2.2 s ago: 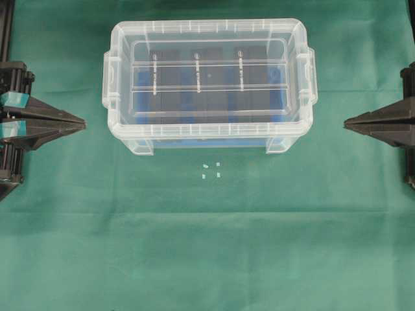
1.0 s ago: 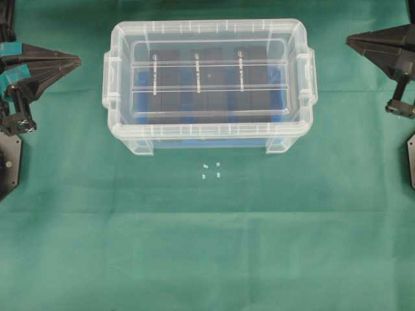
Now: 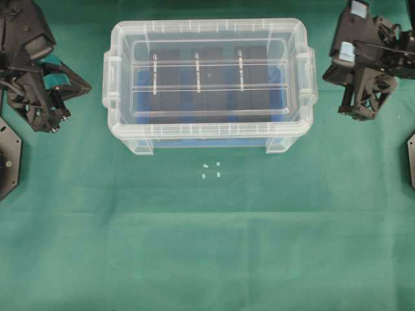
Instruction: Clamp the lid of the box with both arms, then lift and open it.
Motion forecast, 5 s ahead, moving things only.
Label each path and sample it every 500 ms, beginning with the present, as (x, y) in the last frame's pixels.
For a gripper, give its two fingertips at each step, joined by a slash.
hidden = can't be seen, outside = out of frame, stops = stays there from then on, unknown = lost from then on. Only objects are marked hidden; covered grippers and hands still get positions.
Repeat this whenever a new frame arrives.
clear plastic lid: (209, 78) (209, 78) (209, 78) (209, 78) (210, 77) (210, 76) (210, 75) (209, 71) (208, 64) (208, 82) (209, 129)
robot's left gripper: (88, 87)/(88, 88) (78, 92)/(78, 93) (72, 95)/(72, 95) (87, 90)/(87, 91) (108, 85)/(108, 86) (109, 85)/(109, 85) (107, 84)/(107, 85) (102, 77)/(103, 78) (97, 69)/(97, 70) (94, 84)/(94, 85) (94, 136)/(94, 137)
robot's right gripper: (329, 75)/(329, 73) (331, 72)/(332, 70) (336, 71)/(337, 69) (329, 69)/(330, 67) (315, 67)/(315, 65) (311, 66)/(312, 64) (311, 65)/(312, 63) (314, 64)/(315, 62) (317, 53)/(317, 50) (317, 69)/(317, 67) (321, 113)/(321, 111)

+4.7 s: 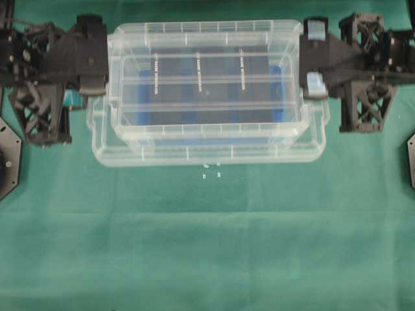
clear plastic lid: (207, 98) (209, 151) (209, 185) (209, 204) (210, 214) (211, 222) (210, 222) (210, 219) stops
robot's left gripper: (93, 105)/(93, 106) (93, 160)/(93, 161) (92, 204)/(92, 205) (93, 213)/(93, 214) (108, 220)/(108, 221) (120, 225)/(120, 225) (119, 226)/(119, 227) (105, 222)/(105, 223) (98, 220)/(97, 220) (102, 239)/(102, 240) (92, 250)/(92, 251)
robot's right gripper: (318, 88)/(319, 86) (323, 135)/(323, 132) (321, 174)/(321, 171) (318, 186)/(318, 184) (307, 198)/(308, 196) (299, 213)/(300, 211) (297, 214)/(297, 212) (310, 209)/(310, 207) (318, 212)/(318, 210) (318, 214)/(318, 212) (331, 220)/(331, 218)

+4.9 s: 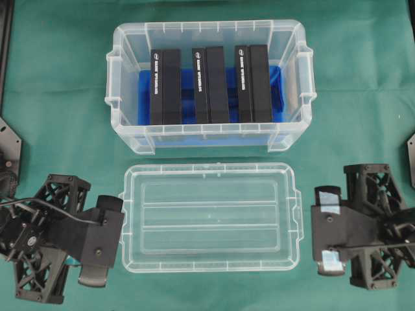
robot's left gripper: (93, 250)/(93, 250) (100, 231)/(100, 232) (117, 158)/(117, 159) (119, 86)/(119, 87) (99, 57)/(99, 58) (102, 58)/(102, 59) stops
robot's right gripper: (329, 221)/(329, 218) (329, 208)/(329, 205) (325, 134)/(325, 131) (317, 69)/(318, 66) (331, 31)/(332, 29) (329, 32)/(330, 30) stops

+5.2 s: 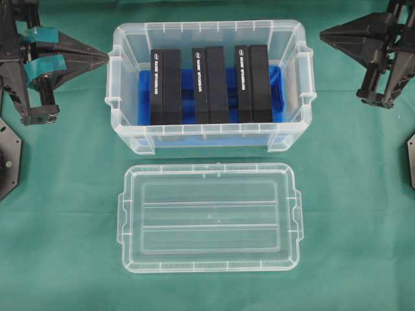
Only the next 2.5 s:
robot's right gripper: (328, 34)/(329, 31) (327, 34)/(328, 31) (328, 34)/(328, 31) (327, 34)/(328, 31) (325, 38)/(326, 36) (322, 47)/(323, 45)

